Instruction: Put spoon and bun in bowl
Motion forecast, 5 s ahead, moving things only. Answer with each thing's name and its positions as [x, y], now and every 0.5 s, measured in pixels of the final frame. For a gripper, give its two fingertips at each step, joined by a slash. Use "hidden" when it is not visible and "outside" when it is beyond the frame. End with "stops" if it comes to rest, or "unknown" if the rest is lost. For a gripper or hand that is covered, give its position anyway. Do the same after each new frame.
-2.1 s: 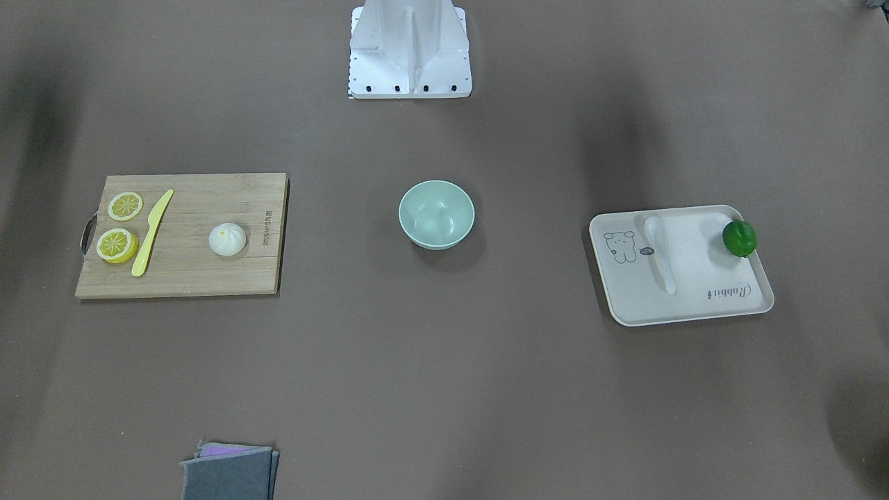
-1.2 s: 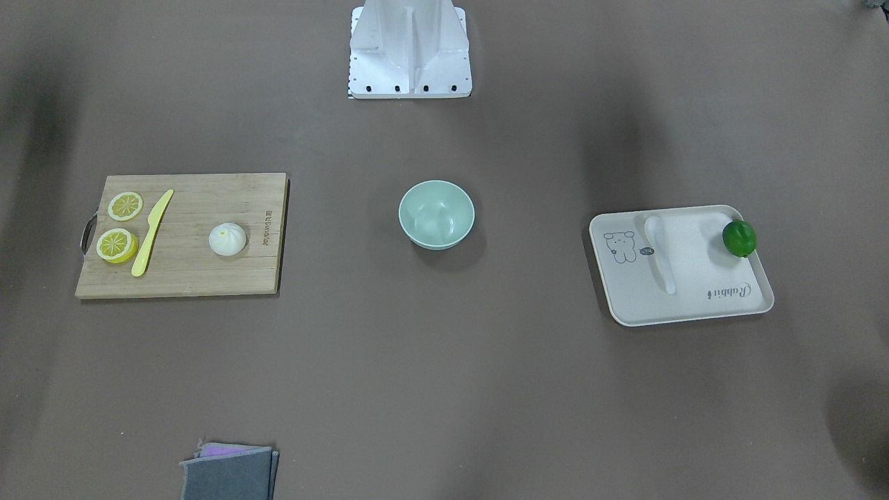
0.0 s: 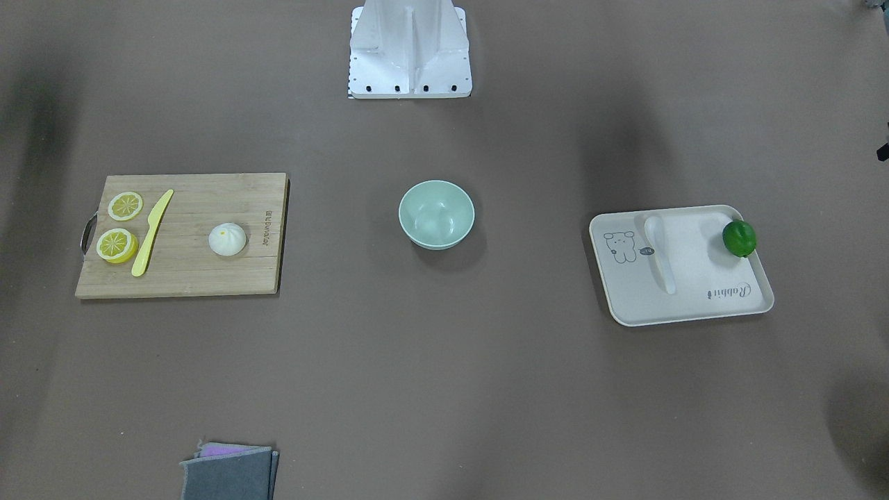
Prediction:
white spoon: [660, 251] [660, 251] [660, 251] [660, 251] [660, 251] [660, 251] [660, 251] [631, 250] [601, 248] [566, 246] [514, 238]
robot's left gripper: outside/[882, 159] outside/[884, 161] outside/[883, 160] outside/[859, 179] [800, 239]/[748, 233] [717, 253]/[678, 250] [689, 254]/[656, 252] [676, 258]/[650, 256] [650, 259]/[647, 259] [558, 246]/[554, 246] [476, 219]/[472, 218]
robot's right gripper: outside outside outside outside [96, 186]/[40, 207] [177, 188]/[123, 206] [204, 188]/[153, 206] [225, 195]/[174, 213] [229, 200]/[179, 217] [235, 215]/[187, 231] [233, 231]/[204, 240]

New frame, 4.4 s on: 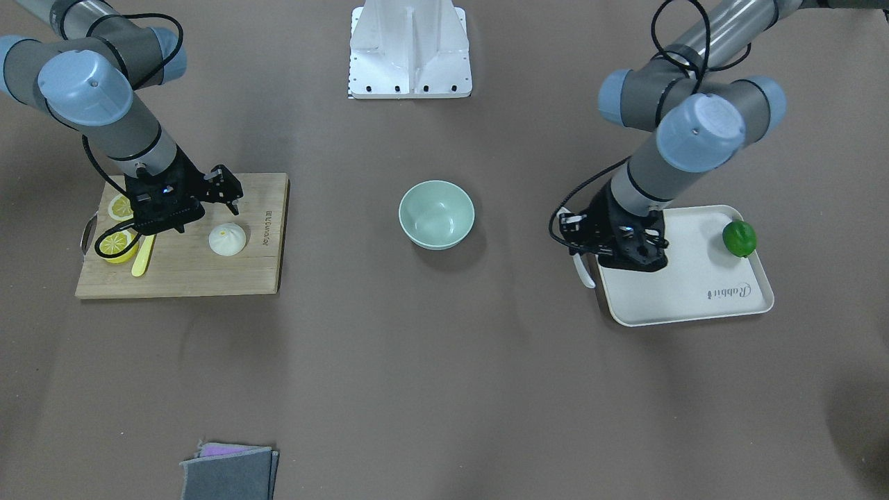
white spoon: [575, 247] [523, 239] [471, 232] [445, 228] stops
white bun: [226, 239] [226, 239] [226, 239] [255, 233] [311, 221] [366, 210] [397, 212] [425, 214] stops
robot's left gripper: [580, 251]/[576, 251] [484, 222]/[481, 222] [458, 216]/[455, 215] [450, 226]/[443, 225] [506, 235]/[459, 227] [664, 236]/[616, 218] [725, 241]/[677, 222] [753, 244]/[703, 226] [874, 248]/[816, 228] outside/[881, 203] outside
robot's right gripper: [235, 212]/[185, 228] [234, 229]/[200, 240] [225, 236]/[220, 237] [228, 235]/[226, 235] [255, 231]/[253, 232] [366, 203]/[364, 204] [431, 193]/[427, 194] [385, 201]/[344, 210] [192, 235]/[134, 247] [17, 221]/outside outside

